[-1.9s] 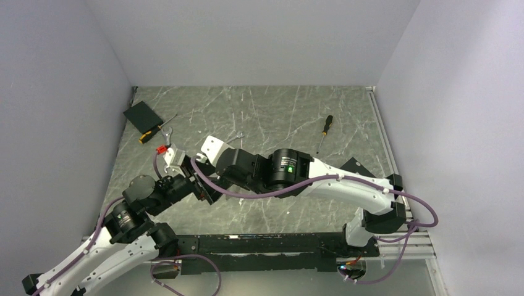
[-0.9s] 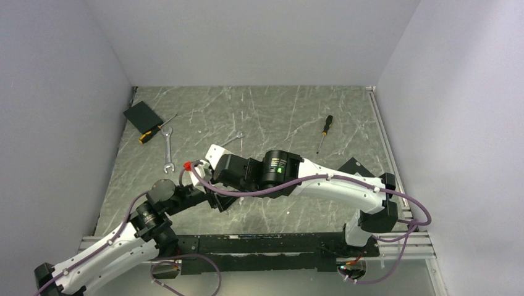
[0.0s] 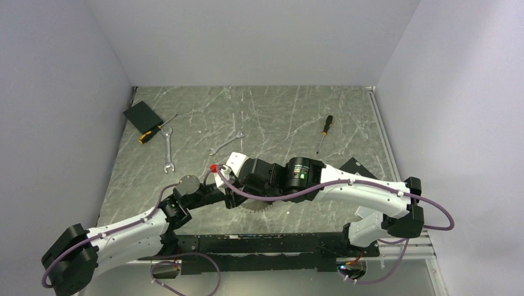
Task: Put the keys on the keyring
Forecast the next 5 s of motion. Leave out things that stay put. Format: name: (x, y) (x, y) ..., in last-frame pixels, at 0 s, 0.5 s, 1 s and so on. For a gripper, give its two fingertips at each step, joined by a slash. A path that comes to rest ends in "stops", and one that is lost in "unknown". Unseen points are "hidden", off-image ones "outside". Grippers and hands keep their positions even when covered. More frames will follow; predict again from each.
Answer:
metal keyring plate: (255, 198) (258, 198) (258, 202) (257, 203) (254, 201) (249, 210) (248, 210) (249, 208) (250, 208) (255, 211) (261, 215)
robot's left gripper: (253, 184)/(256, 192) (251, 180)/(257, 197) (254, 182)/(258, 199) (256, 183)/(260, 196) (259, 188)/(260, 194) (258, 196)/(258, 202) (257, 193)/(255, 212) (255, 185)/(255, 216) (249, 184)/(255, 203) (250, 183)/(252, 200) (262, 194)/(261, 202)

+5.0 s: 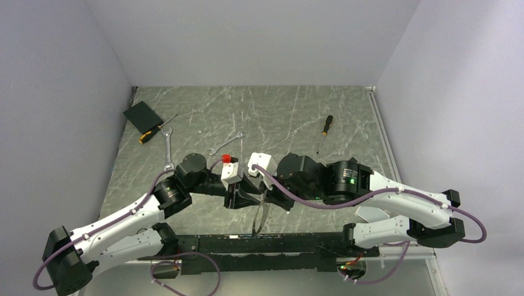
metal keyring plate: (261, 215) (260, 214) (259, 213) (257, 212) (257, 212) (257, 213) (249, 210) (253, 212) (257, 206) (256, 203) (252, 199)
robot's left gripper: (261, 193)/(261, 202) (262, 192)/(261, 203) (264, 195)/(264, 199) (261, 197)/(261, 197) (260, 200)/(260, 200) (259, 204)/(258, 205) (258, 190)/(250, 222) (241, 179)/(250, 201) (250, 178)/(260, 189) (261, 182)/(264, 187) (261, 190)/(261, 191)
robot's right gripper: (265, 198)/(266, 198) (267, 198)/(267, 198) (267, 198)/(267, 197) (266, 197)/(266, 197) (265, 198)/(265, 198) (263, 203)/(263, 203) (260, 202)/(260, 202) (260, 193)/(260, 193) (260, 185)/(260, 185) stops

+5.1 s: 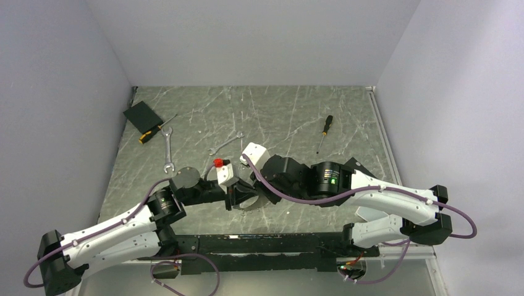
metal keyring plate: (251, 199) (247, 198) (244, 196) (243, 197) (244, 201) (250, 211) (249, 205) (253, 200) (257, 204) stops
key with green tag: hidden hidden hidden (260, 203) (260, 204) (263, 203) (265, 200) (266, 198) (269, 198) stops
robot's left gripper: (260, 191)/(260, 192) (254, 195)/(254, 196) (252, 192)/(252, 193) (251, 190)/(251, 191) (251, 187)/(252, 200) (249, 183)/(251, 202) (253, 184)/(257, 194) (257, 186)/(258, 189) (259, 188)/(260, 193) (263, 189)/(264, 191) (263, 195)/(263, 195)
robot's right gripper: (259, 187)/(259, 186) (255, 192)/(255, 192) (253, 192)/(253, 191) (254, 193)/(254, 193) (253, 196)/(253, 196) (256, 195)/(256, 194) (258, 190)/(258, 190) (260, 188)/(260, 188) (263, 188)/(263, 188) stops

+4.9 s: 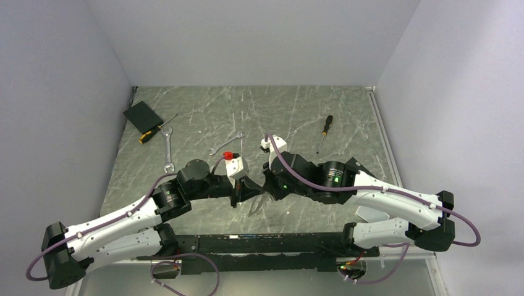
metal keyring plate: (257, 204) (254, 205) (254, 205) (257, 204) (259, 203) (252, 198) (247, 198) (244, 206) (246, 209) stops
key with green tag: (271, 196) (269, 195) (270, 196) (271, 196) (271, 196) (270, 195) (269, 200) (266, 212) (269, 212) (270, 214) (271, 217)
robot's left gripper: (265, 191)/(265, 191) (255, 202)/(255, 202) (255, 191)/(256, 204) (260, 189)/(261, 193) (262, 187)/(264, 191) (262, 186)/(263, 187) (259, 192)/(259, 192) (253, 205)/(253, 205) (255, 208)/(255, 208) (257, 210)/(257, 210) (257, 213)/(257, 213)
robot's right gripper: (265, 187)/(265, 186) (264, 184)/(264, 184) (263, 185)/(264, 185) (265, 186)/(265, 186) (265, 186)/(265, 186) (265, 184)/(265, 184) (264, 190)/(264, 190) (258, 204)/(258, 203) (261, 204)/(262, 204) (263, 206)/(263, 206) (265, 211)/(265, 211)

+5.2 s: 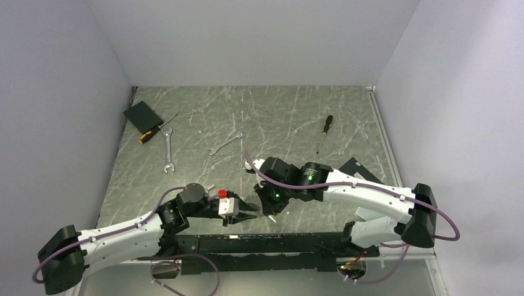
metal keyring plate: (249, 209) (249, 209) (248, 208) (247, 208) (246, 207) (250, 207) (255, 181) (239, 148) (231, 140) (262, 177) (263, 180)
key with green tag: (272, 218) (269, 216) (269, 216) (270, 216) (269, 214) (268, 205) (267, 175) (255, 152) (253, 152) (286, 188) (294, 194)
robot's left gripper: (257, 211)/(257, 216) (258, 211)/(258, 216) (259, 210)/(259, 210) (257, 209)/(257, 209) (253, 208)/(254, 214) (249, 188)/(253, 211) (214, 169)/(231, 192) (209, 170)/(227, 191) stops
robot's right gripper: (265, 212)/(265, 212) (262, 210)/(262, 210) (262, 210)/(262, 209) (263, 209)/(263, 209) (262, 209)/(262, 209) (260, 198)/(260, 198) (262, 164)/(262, 164) (240, 130)/(240, 130) (261, 154)/(261, 154) (284, 182)/(284, 182) (287, 189)/(299, 187)

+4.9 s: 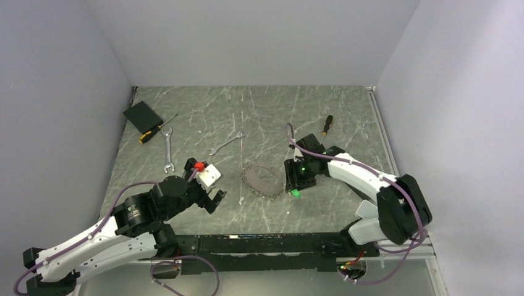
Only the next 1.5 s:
robot's right gripper: (287, 190)/(297, 189) (288, 172)/(310, 168) (313, 148)/(335, 149) (326, 156)/(346, 161)

